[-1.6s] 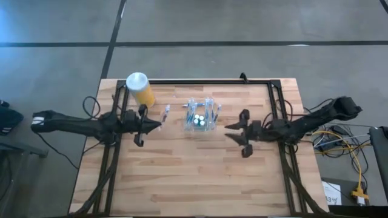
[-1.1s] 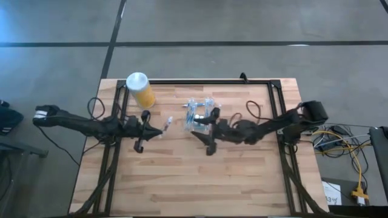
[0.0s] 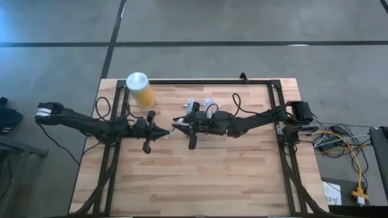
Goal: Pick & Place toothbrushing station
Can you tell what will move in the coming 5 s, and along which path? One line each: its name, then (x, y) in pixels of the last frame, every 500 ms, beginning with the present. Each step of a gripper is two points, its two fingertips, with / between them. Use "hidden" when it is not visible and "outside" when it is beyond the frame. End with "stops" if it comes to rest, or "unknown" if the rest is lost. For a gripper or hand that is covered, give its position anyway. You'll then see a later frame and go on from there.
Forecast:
wrapped purple toothbrush: (173, 128) (175, 129) (176, 131) (177, 130) (178, 130) (182, 130) (170, 128) (167, 123) (177, 116) (185, 110) (189, 111)
robot's left gripper: (169, 132)/(169, 132) (169, 133)/(169, 134) (171, 131)/(170, 136) (179, 128)/(177, 140) (181, 127)/(180, 136) (181, 131)/(180, 132) (173, 128)/(173, 130) (170, 125)/(170, 126) (182, 113)/(182, 114) (187, 107)/(188, 108) (188, 111)/(188, 112)
robot's right gripper: (173, 124)/(174, 119) (173, 125)/(173, 125) (173, 127)/(173, 127) (174, 127)/(174, 127) (174, 128)/(174, 128) (174, 130)/(174, 129) (184, 128)/(184, 118) (209, 130)/(209, 123) (224, 126)/(224, 126) stops

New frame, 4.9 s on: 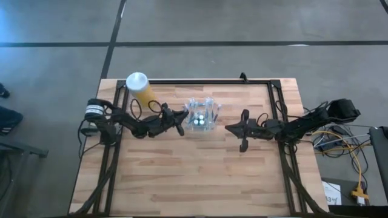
robot's left gripper: (188, 110)/(188, 111) (187, 111)/(188, 113) (186, 109)/(190, 114) (184, 106)/(187, 112) (186, 105)/(189, 110) (187, 106)/(189, 109) (188, 109)/(188, 109) (186, 110)/(186, 110) (173, 108)/(175, 112) (172, 104)/(173, 107) (180, 104)/(181, 108)

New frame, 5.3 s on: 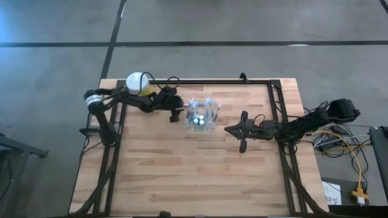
wrapped blue toothbrush: (198, 105) (198, 104) (191, 90) (185, 75) (178, 79) (175, 106) (172, 110) (174, 114) (175, 114) (177, 116) (179, 117)
robot's left gripper: (184, 102)/(185, 109) (184, 102)/(185, 107) (181, 98)/(181, 99) (172, 80)/(172, 80) (160, 88)/(160, 88) (161, 116)/(161, 116) (161, 118)/(161, 118) (163, 121)/(163, 121) stops
robot's right gripper: (224, 129)/(224, 129) (224, 129)/(224, 129) (224, 129)/(224, 128) (224, 128)/(224, 128) (225, 127)/(225, 127) (208, 128)/(208, 126) (189, 120)/(192, 111) (179, 115)/(183, 104) (177, 122)/(178, 110) (175, 122)/(176, 113) (175, 119)/(176, 116)

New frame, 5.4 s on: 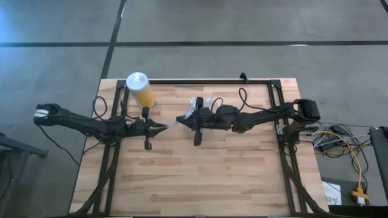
wrapped blue toothbrush: (181, 119) (201, 116) (208, 113) (210, 113) stops
robot's left gripper: (166, 124)/(167, 126) (163, 125)/(163, 127) (159, 126)/(159, 127) (158, 127)/(158, 128) (158, 128)/(158, 129) (158, 128)/(158, 129) (158, 128)/(158, 129) (158, 127)/(158, 129) (158, 128)/(158, 129) stops
robot's right gripper: (177, 120)/(177, 119) (195, 121)/(195, 121) (205, 118)/(205, 117) (207, 115)/(207, 115) (207, 116)/(207, 116) (209, 118)/(209, 118) (207, 120)/(210, 117) (208, 115)/(214, 109) (221, 110)/(226, 104) (211, 125)/(211, 125) (211, 114)/(211, 113)

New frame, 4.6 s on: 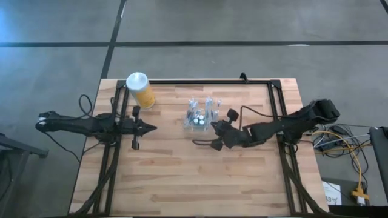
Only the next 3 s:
robot's left gripper: (156, 127)/(156, 127) (156, 130)/(156, 130) (149, 125)/(149, 125) (149, 115)/(149, 115) (151, 116)/(151, 116) (151, 120)/(151, 120) (150, 127)/(150, 127)
robot's right gripper: (211, 124)/(211, 123) (209, 115)/(209, 115) (212, 135)/(212, 135) (235, 118)/(235, 118) (243, 121)/(243, 121) stops

